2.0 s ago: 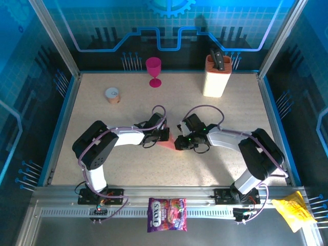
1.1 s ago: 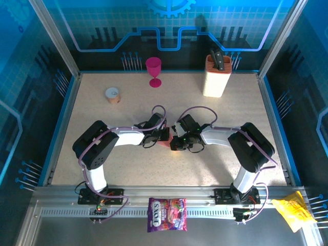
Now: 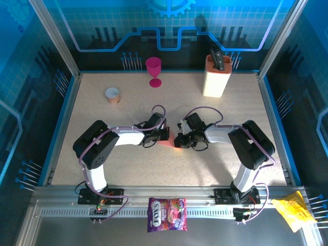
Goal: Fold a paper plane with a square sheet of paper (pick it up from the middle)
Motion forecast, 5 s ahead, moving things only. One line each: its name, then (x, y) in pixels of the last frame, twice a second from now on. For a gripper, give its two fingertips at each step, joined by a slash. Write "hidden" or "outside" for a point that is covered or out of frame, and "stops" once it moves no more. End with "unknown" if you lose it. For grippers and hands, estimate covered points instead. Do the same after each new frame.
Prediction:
robot's left gripper: (166, 134)/(167, 134) (166, 134)/(167, 134) (166, 134)/(167, 134) (166, 133)/(166, 133) (164, 134)/(165, 134) (168, 135)/(169, 135) (171, 137)/(171, 137) (168, 136)/(169, 136) (162, 132)/(162, 131) (156, 126)/(156, 125) (136, 116)/(136, 116)

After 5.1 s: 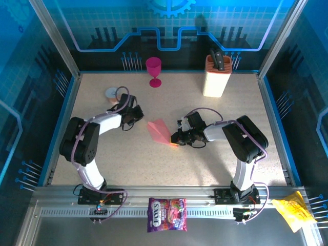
robot's left gripper: (141, 115)/(141, 115) (166, 131)/(166, 131) (168, 131)/(168, 131) (169, 132)/(169, 132) (168, 130)/(168, 130) (168, 130)/(168, 130) (168, 130)/(168, 130) (167, 129)/(167, 129) (158, 125)/(158, 125) (145, 120)/(145, 120) (168, 132)/(168, 132)
robot's right gripper: (172, 144)/(172, 144) (172, 144)/(172, 144) (174, 144)/(174, 144) (177, 146)/(177, 146) (189, 151)/(189, 152) (178, 143)/(178, 143) stops

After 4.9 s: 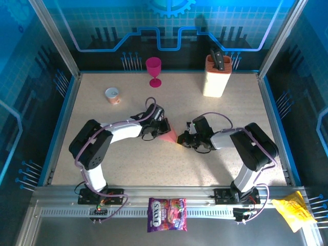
pink folded paper: (164, 131) (166, 133) (166, 133) (166, 133) (166, 133) (166, 133) (166, 133) (166, 133) (167, 133) (168, 133) (170, 129)
robot's right gripper: (178, 144)/(178, 144) (183, 144)/(186, 145) (184, 145)/(188, 147) (183, 147)/(186, 148) (176, 146)/(179, 147) (179, 147)/(182, 147) (181, 146)/(184, 147) (180, 147)/(183, 147) (174, 147)/(177, 148) (174, 146)/(176, 147) (170, 143)/(172, 144)

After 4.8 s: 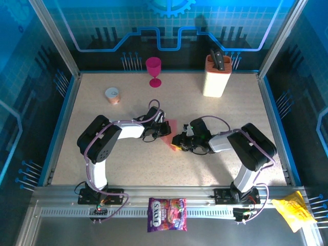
pink folded paper: (168, 133) (174, 122) (180, 115) (191, 127) (183, 136) (180, 140) (180, 141) (179, 141) (177, 142) stops
robot's left gripper: (169, 132)/(169, 132) (169, 132)/(169, 131) (148, 111)/(148, 111) (135, 129)/(136, 128) (134, 130)/(136, 129) (169, 138)/(171, 137) (189, 146)/(191, 146) (180, 143)/(181, 143) (173, 148)/(174, 148) (178, 141)/(179, 141) (174, 145)/(176, 145)
robot's right gripper: (171, 144)/(173, 145) (172, 144)/(172, 144) (185, 119)/(185, 119) (202, 137)/(202, 137) (173, 149)/(183, 143) (197, 132)/(208, 133) (202, 137)/(212, 140) (195, 142)/(204, 144) (188, 139)/(195, 142) (188, 140)/(195, 143) (187, 143)/(193, 146)

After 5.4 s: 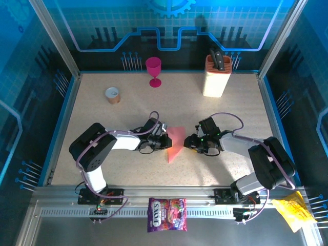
robot's left gripper: (171, 145)/(172, 145) (170, 144)/(171, 144) (169, 144)/(170, 144) (168, 143)/(168, 143) (168, 143)/(168, 143) (168, 143)/(168, 143) (167, 142)/(167, 142) (163, 138)/(170, 138) (168, 150)/(175, 155) (168, 147)/(175, 152) (171, 148)/(173, 149)
robot's right gripper: (185, 146)/(190, 148) (181, 144)/(186, 146) (181, 143)/(182, 144) (182, 143)/(187, 146) (178, 144)/(183, 147) (176, 143)/(181, 145) (178, 144)/(178, 145) (179, 144)/(179, 144) (180, 143)/(180, 144) stops

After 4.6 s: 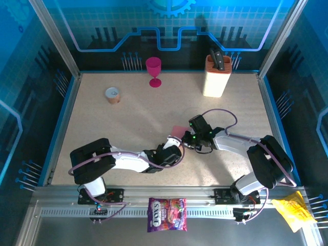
robot's left gripper: (168, 147)/(175, 151) (172, 149)/(173, 149) (171, 151)/(172, 151) (171, 152)/(171, 152) (170, 153)/(171, 153) (169, 153)/(169, 153) (169, 153)/(169, 153) (167, 154)/(167, 154) (167, 154)/(167, 154) (168, 154)/(168, 154) (169, 156)/(169, 156)
robot's right gripper: (182, 144)/(182, 144) (181, 145)/(183, 145) (188, 136)/(192, 137) (182, 134)/(185, 134) (177, 134)/(178, 134) (176, 136)/(178, 137) (176, 134)/(181, 133) (170, 136)/(170, 136) (171, 139)/(174, 139) (174, 140)/(181, 139) (176, 140)/(181, 139)

